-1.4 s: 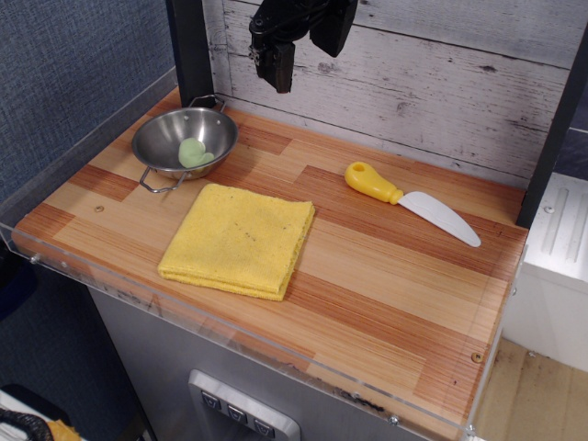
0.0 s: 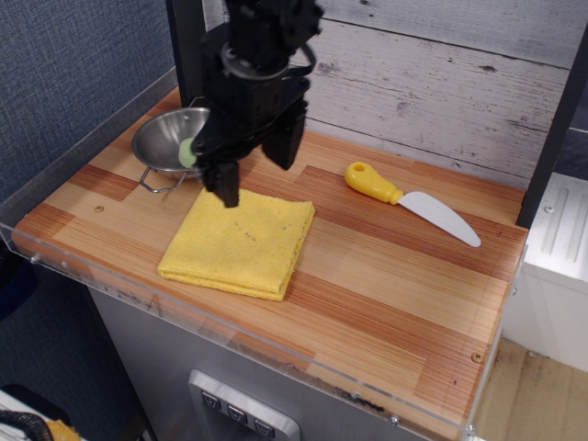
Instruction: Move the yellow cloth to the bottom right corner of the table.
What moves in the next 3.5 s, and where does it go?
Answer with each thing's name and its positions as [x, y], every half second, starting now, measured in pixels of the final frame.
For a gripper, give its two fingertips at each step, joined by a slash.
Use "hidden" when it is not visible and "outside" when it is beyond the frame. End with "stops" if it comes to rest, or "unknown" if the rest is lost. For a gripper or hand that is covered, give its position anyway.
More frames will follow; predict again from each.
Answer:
yellow cloth: [239, 241] [239, 241] [239, 240] [241, 236] [262, 239] [323, 269] [396, 305] [426, 321]
black robot gripper: [231, 207]/[286, 169] [213, 234]/[263, 197] [202, 261]/[248, 224] [204, 268]/[249, 231] [226, 271]/[269, 233] [282, 296]/[330, 259] [350, 330]/[407, 298] [380, 346]/[440, 316]

